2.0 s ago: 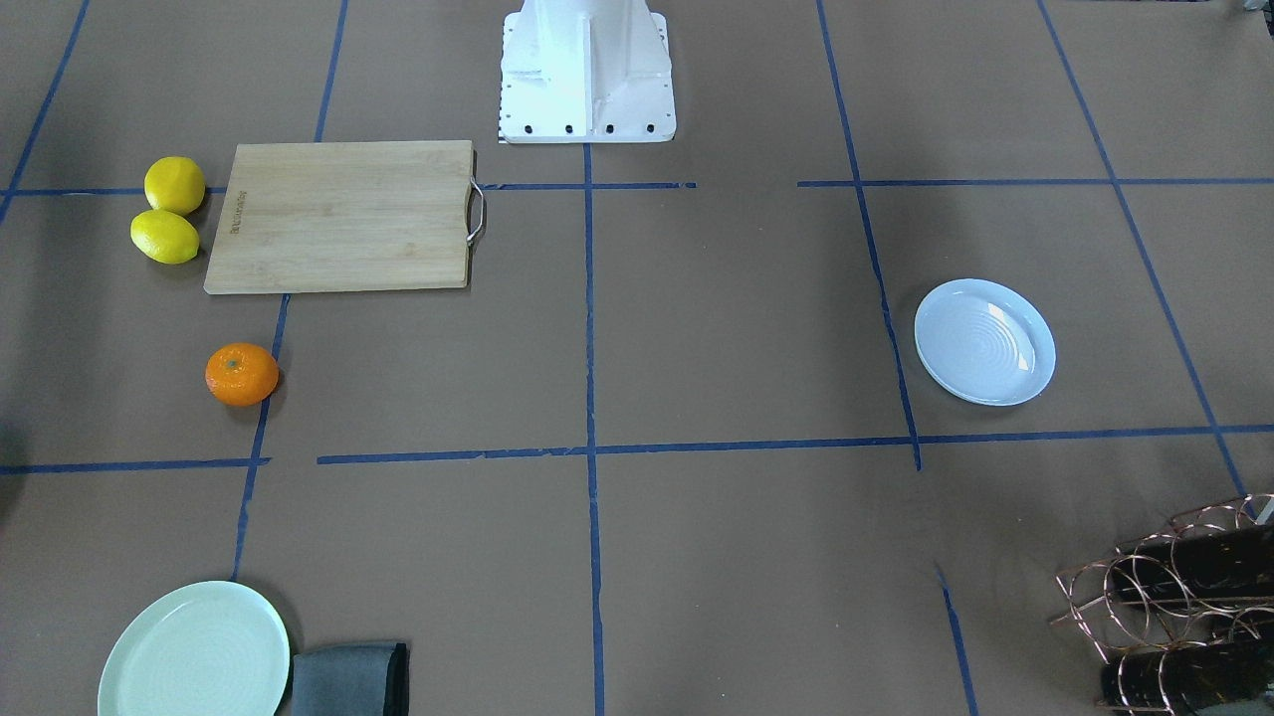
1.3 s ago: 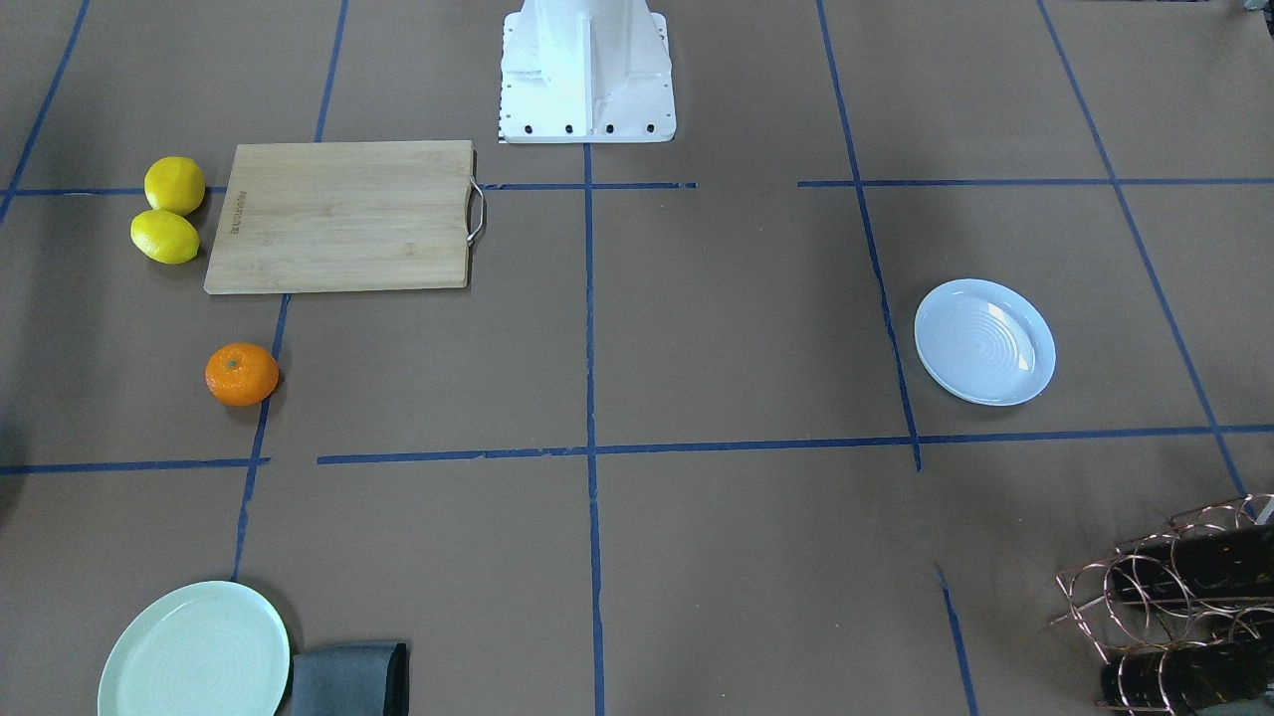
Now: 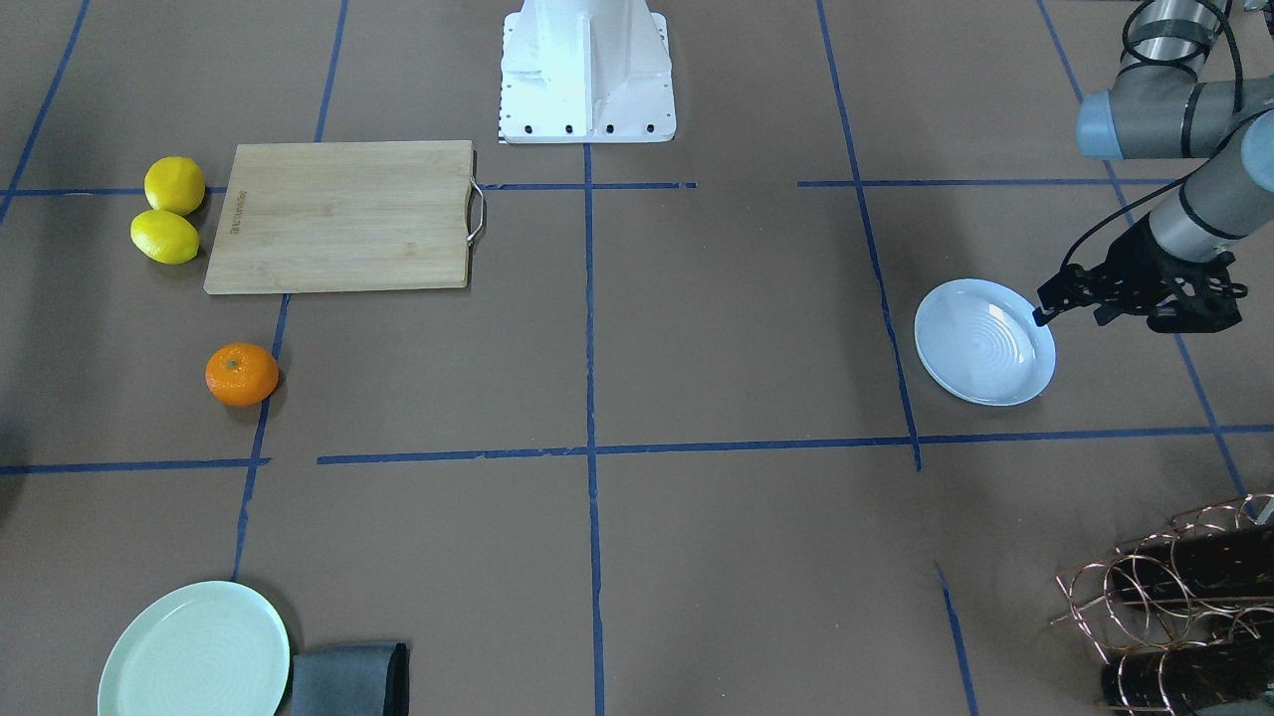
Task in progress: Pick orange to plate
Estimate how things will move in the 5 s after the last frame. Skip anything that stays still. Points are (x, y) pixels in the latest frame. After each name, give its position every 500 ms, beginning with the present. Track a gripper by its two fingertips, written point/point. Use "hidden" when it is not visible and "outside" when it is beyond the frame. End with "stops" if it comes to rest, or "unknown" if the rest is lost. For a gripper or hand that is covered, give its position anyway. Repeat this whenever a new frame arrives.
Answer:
pale blue plate: (983, 342) (983, 342) (983, 342) (890, 333) (792, 323) (700, 312) (619, 300) (585, 296) stops
robot's left gripper: (1097, 321)/(1038, 320) (1062, 328)/(1010, 330) (1046, 330)/(1005, 331) (1019, 334)/(1015, 334) (942, 334)/(940, 333) (716, 302)/(714, 301) (651, 293)/(649, 293) (651, 297)/(646, 296) (664, 288)/(615, 276) stops
robot's right gripper: outside outside outside outside outside outside outside outside (43, 263)/outside (187, 320)/(111, 324) (241, 355)/(165, 359)

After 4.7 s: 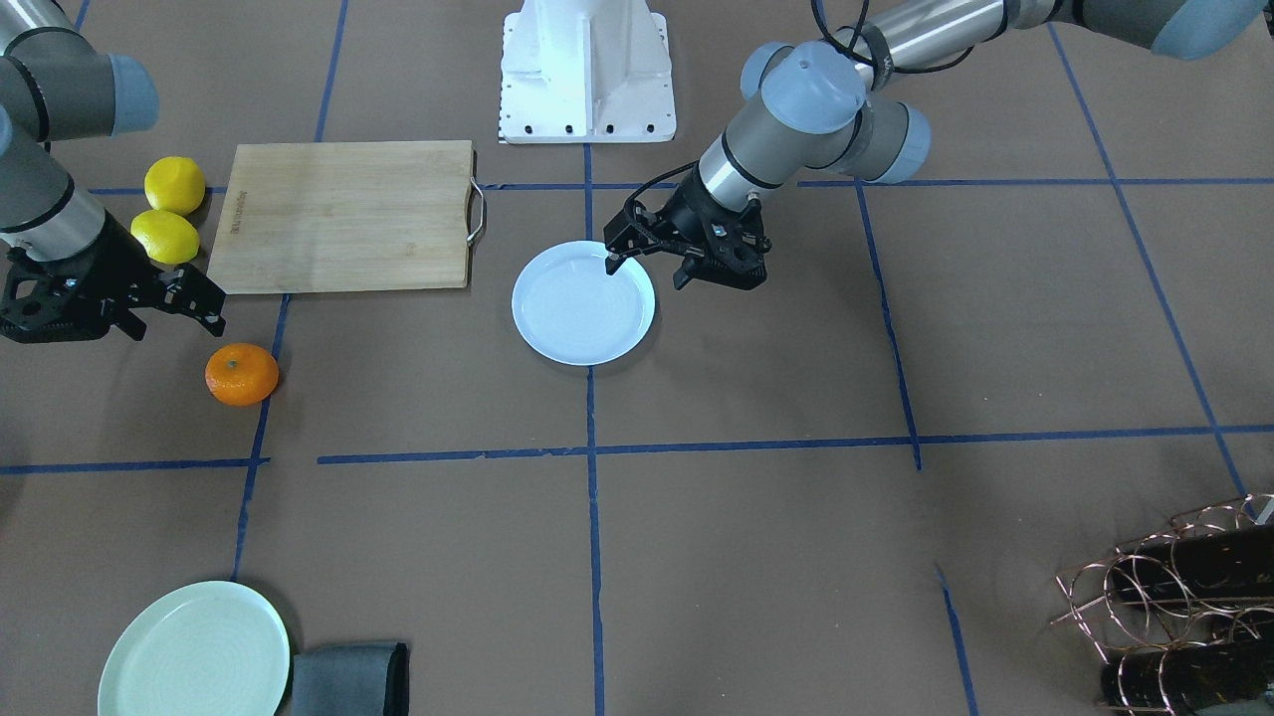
orange: (241, 374) (241, 374) (241, 374) (241, 374) (367, 344) (500, 314) (569, 304) (576, 300) stops
robot's left gripper: (671, 284)/(609, 268) (673, 286)/(610, 271) (674, 286)/(612, 272) (677, 287)/(615, 273) (673, 262)/(609, 240) (771, 263)/(708, 239) (831, 268)/(768, 243) (835, 269)/(772, 244) (836, 270)/(774, 246) (886, 286)/(822, 260) (1078, 317)/(999, 290)
robot's right gripper: (209, 332)/(133, 336) (252, 364)/(176, 368) (269, 376)/(194, 380) (272, 379)/(199, 382) (352, 363)/(294, 364) (544, 314)/(490, 314) (598, 310)/(545, 310) (606, 305)/(554, 305) (609, 292)/(542, 293) (451, 232)/(375, 235) (144, 253)/(60, 266)

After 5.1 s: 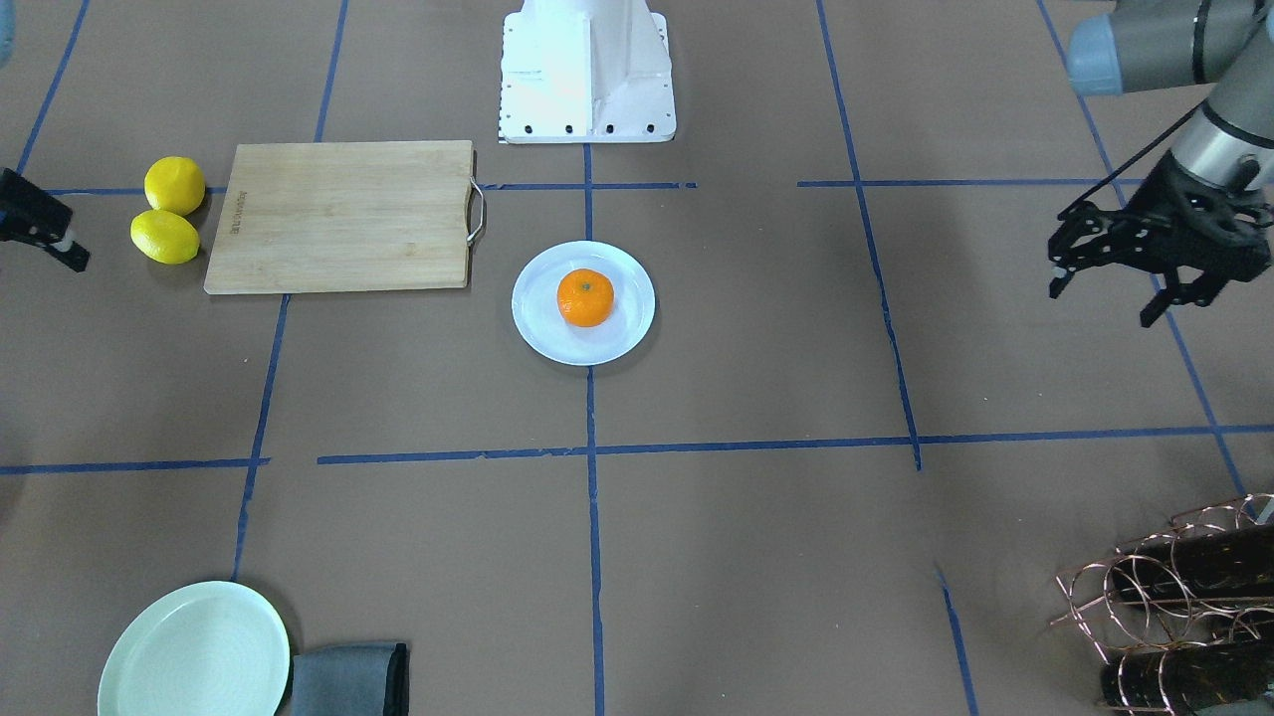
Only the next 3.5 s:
robot's left gripper: (1132, 322)/(1049, 295) outside/(1237, 253) outside/(1271, 232) outside outside outside stops
robot's right gripper: (83, 262)/outside outside outside outside stops

